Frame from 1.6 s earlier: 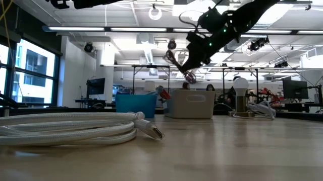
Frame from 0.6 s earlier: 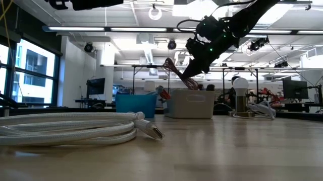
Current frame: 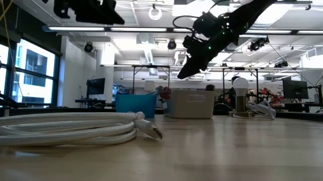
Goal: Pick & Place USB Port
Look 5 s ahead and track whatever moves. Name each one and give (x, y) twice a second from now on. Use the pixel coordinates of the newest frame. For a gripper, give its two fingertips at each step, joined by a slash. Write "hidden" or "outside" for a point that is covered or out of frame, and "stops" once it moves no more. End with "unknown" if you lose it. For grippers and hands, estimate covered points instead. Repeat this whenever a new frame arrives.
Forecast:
white coiled USB cable: (72, 129) (72, 129) (72, 129) (72, 129) (72, 129) (72, 129) (72, 129) (72, 129) (61, 129) (72, 110) (102, 78)
robot's left gripper: (123, 24)/(113, 25) (104, 37)/(87, 36) (81, 54)/(60, 51) (88, 52)/(69, 52) (84, 66)/(64, 63) (89, 96)/(60, 90) (89, 101)/(62, 89) (89, 124)/(65, 117) (85, 128)/(81, 127) (118, 98)/(117, 98) (139, 31)/(139, 32)
robot's right gripper: (179, 77)/(181, 78) (178, 76)/(178, 77) (176, 66)/(172, 69) (185, 58)/(178, 61) (188, 54)/(180, 57) (198, 49)/(187, 54) (200, 48)/(189, 52) (202, 46)/(191, 50) (202, 46)/(192, 50) (199, 48)/(190, 51) (186, 52)/(183, 51)

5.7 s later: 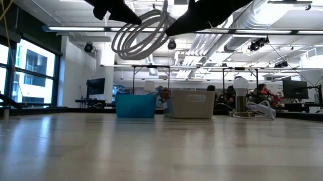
white coiled USB cable: (143, 33) (146, 28) (144, 26) (143, 24) (141, 24) (141, 27) (141, 29) stops
robot's left gripper: (140, 23)/(140, 23) (141, 15)/(141, 15) (141, 16)/(141, 16) (141, 15)/(141, 15) (143, 14)/(143, 14) (146, 10)/(145, 10) (136, 2)/(132, 0) (137, 3)/(132, 3) outside outside outside/(133, 1)
robot's right gripper: (169, 33)/(171, 33) (169, 33)/(170, 34) (175, 43)/(178, 42) (157, 24)/(159, 28) (155, 22)/(155, 23) (158, 30)/(158, 31) stops

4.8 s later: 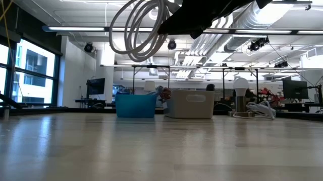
white coiled USB cable: (140, 30) (140, 30) (140, 30) (141, 30) (141, 29) (142, 29) (143, 31) (142, 33) (140, 32) (136, 30) (133, 30)
robot's left gripper: outside (140, 2)/(133, 2) (145, 25)/(139, 30) outside outside/(133, 0) (148, 9)/(142, 16) (151, 26)/(150, 27) (148, 29)/(148, 29) (144, 33)/(144, 33) (132, 22)/(132, 23) (134, 32)/(134, 32)
robot's right gripper: (160, 30)/(160, 31) (160, 30)/(160, 30) (161, 31)/(161, 31) (162, 32)/(162, 33) (160, 28)/(160, 29) (160, 28)/(160, 28) (161, 29)/(161, 30) (161, 23)/(160, 27) (159, 23)/(160, 28) outside/(186, 0) outside

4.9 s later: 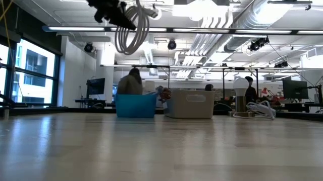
white coiled USB cable: (133, 29) (134, 46) (132, 57) (139, 71) (139, 83) (139, 93) (141, 95) stops
robot's left gripper: (134, 29)/(134, 29) (133, 47)/(133, 47) (133, 57)/(133, 57) (139, 72)/(139, 72) (135, 79)/(135, 79) (134, 85)/(133, 86) (138, 78)/(137, 80) (125, 42)/(120, 42) (80, 36)/(66, 31) (39, 68)/(11, 59) (11, 69)/outside
robot's right gripper: outside outside outside outside outside outside outside outside/(207, 5) outside/(208, 4) outside/(208, 4) (214, 0)/(206, 8)

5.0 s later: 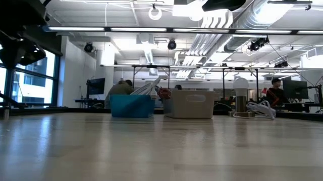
robot's left gripper: (11, 69)/outside outside outside outside outside outside outside outside outside outside outside
robot's right gripper: (214, 0)/(206, 8) (217, 4)/(207, 12) (217, 2)/(207, 10) outside/(206, 7) outside/(206, 7) outside/(207, 7) outside/(207, 7) outside/(207, 7) outside/(208, 6) outside/(208, 7) outside/(205, 1)

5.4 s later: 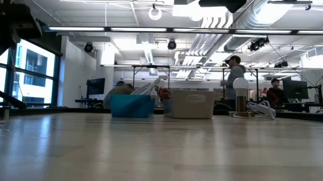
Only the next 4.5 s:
dark bundled cable: hidden hidden hidden hidden hidden hidden (20, 90) (59, 31) (94, 6) (120, 6)
robot's left gripper: outside outside outside outside outside outside (12, 111)/(11, 112) (76, 26)/(75, 27) outside outside/(125, 0)
robot's right gripper: outside/(203, 3) outside/(194, 6) outside/(193, 7) outside/(192, 4) outside/(191, 1) outside/(191, 1) outside outside outside outside

